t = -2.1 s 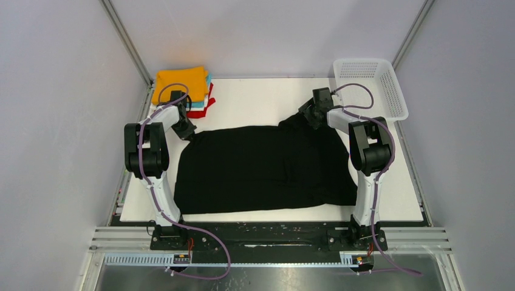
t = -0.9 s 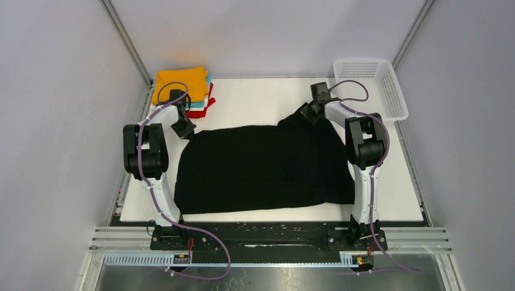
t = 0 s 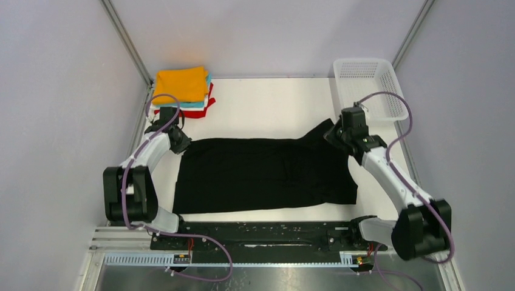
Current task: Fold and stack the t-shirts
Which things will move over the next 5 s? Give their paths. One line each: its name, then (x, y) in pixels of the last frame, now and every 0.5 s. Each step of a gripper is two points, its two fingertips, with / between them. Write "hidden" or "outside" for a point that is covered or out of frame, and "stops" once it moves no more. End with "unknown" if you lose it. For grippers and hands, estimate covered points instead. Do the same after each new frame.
black t-shirt: (267, 172) (267, 174) (265, 180) (265, 180) (265, 180) (265, 180) (262, 176) (260, 167) (264, 161) (271, 159) (277, 159)
robot's left gripper: (185, 148)/(186, 147) (181, 142)/(181, 142) (179, 168)/(185, 160) (173, 155)/(187, 135) (196, 165)/(214, 151) (181, 181)/(197, 164) (201, 166)/(220, 153) (213, 179)/(232, 170) (224, 171)/(242, 161) (240, 168)/(257, 158) (247, 174)/(265, 165)
robot's right gripper: (325, 136)/(325, 136) (325, 152)/(325, 152) (318, 185)/(327, 190) (317, 179)/(336, 188) (302, 168)/(320, 178) (303, 173)/(321, 183) (301, 168)/(318, 179) (294, 149)/(310, 161) (285, 126)/(301, 137) (277, 106)/(291, 117) (274, 94)/(289, 105)

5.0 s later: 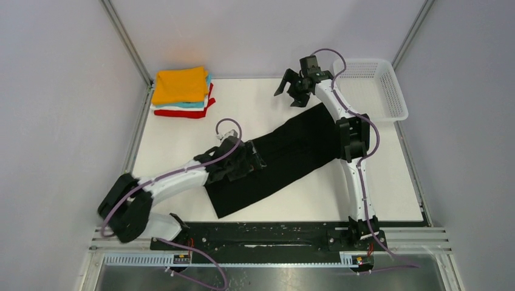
black t-shirt: (278, 159) (278, 159) (279, 158) (274, 155) (276, 151) (278, 150) (278, 150) (278, 150) (278, 150) stops
robot's left gripper: (245, 173)/(264, 164) (224, 178)/(244, 171) (227, 183)/(247, 177) (249, 196)/(269, 193) (276, 203)/(296, 205) (272, 199)/(292, 204) (220, 199)/(242, 196) (214, 205)/(236, 199) (207, 208)/(230, 202) (223, 208)/(243, 204) (246, 211)/(257, 210)
robot's right gripper: (275, 95)/(291, 105) (280, 117)/(300, 122) (287, 145)/(306, 151) (271, 120)/(289, 127) (261, 115)/(278, 118) (281, 111)/(302, 113) (296, 175)/(316, 180) (231, 182)/(248, 182) (242, 201)/(259, 203) (253, 201)/(271, 201) (292, 189)/(312, 192)

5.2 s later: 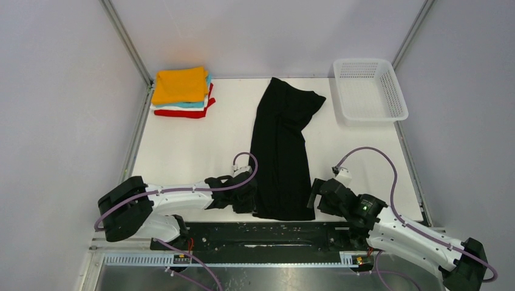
black t-shirt: (282, 150) (282, 152) (282, 158) (283, 155) (284, 143) (285, 136) (285, 133) (285, 133) (285, 133) (286, 134) (278, 160)
robot's left gripper: (254, 211)/(256, 211) (250, 213)/(251, 213) (245, 217)/(246, 217) (250, 205)/(251, 205) (257, 163)/(257, 163) (263, 134)/(263, 134) (257, 125)/(270, 123) (239, 139)/(259, 136) (237, 167)/(251, 163) (253, 164)/(253, 164) (243, 193)/(244, 193)
robot's right gripper: (305, 200)/(325, 206) (306, 211)/(315, 213) (306, 226)/(306, 226) (304, 222)/(304, 222) (304, 186)/(304, 186) (306, 157)/(306, 157) (307, 138)/(312, 143) (307, 149)/(324, 159) (303, 175)/(317, 183) (306, 179)/(306, 179) (306, 200)/(306, 200)

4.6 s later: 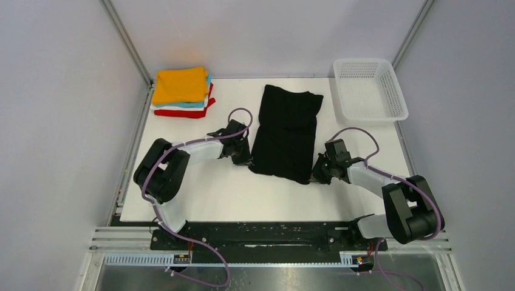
black t-shirt: (286, 134) (276, 165) (275, 166) (274, 158) (275, 155) (276, 153) stops
robot's left gripper: (253, 164)/(253, 164) (243, 195)/(244, 195) (236, 181)/(237, 181) (234, 146)/(235, 146) (244, 126)/(245, 126) (239, 126)/(258, 120) (236, 141)/(256, 136) (254, 128)/(272, 123) (257, 126)/(275, 119) (253, 127)/(271, 120) (240, 131)/(258, 126)
robot's right gripper: (306, 179)/(306, 179) (306, 202)/(306, 202) (307, 198)/(307, 198) (311, 165)/(311, 165) (314, 148)/(314, 148) (302, 135)/(317, 145) (289, 141)/(306, 147) (278, 137)/(295, 142) (280, 130)/(296, 137) (285, 127)/(303, 133) (321, 150)/(341, 158)

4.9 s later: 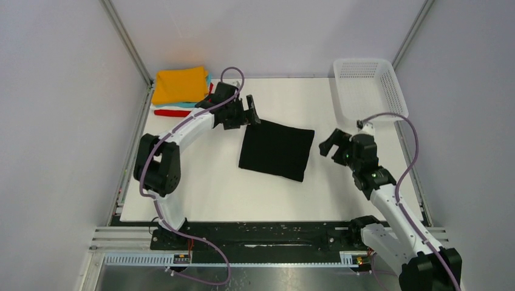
black t-shirt: (276, 150) (276, 150) (267, 139) (243, 117) (211, 94) (201, 80) (193, 71) (185, 76) (180, 82) stops
robot's left gripper: (240, 126)/(259, 121) (245, 143)/(259, 140) (254, 137)/(255, 137) (231, 93)/(232, 93) (202, 69)/(203, 69) (198, 61)/(199, 61) (186, 43)/(187, 44) (174, 59)/(175, 59) (154, 67)/(159, 65) (143, 74)/(159, 60) (153, 83)/(167, 69)
robot's right gripper: (320, 144)/(339, 151) (326, 155)/(346, 162) (331, 156)/(352, 164) (335, 155)/(356, 163) (336, 155)/(357, 164) (336, 156)/(357, 165) (336, 157)/(358, 166) stops

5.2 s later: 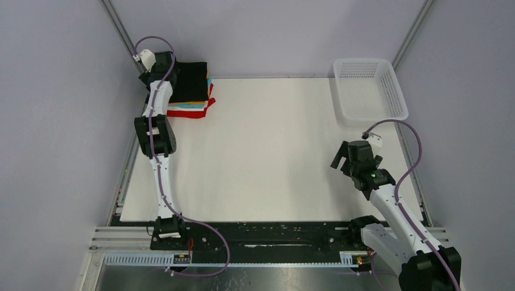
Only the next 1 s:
robot's left gripper: (155, 87)/(168, 73) (156, 80)/(172, 66) (157, 84)/(178, 68)

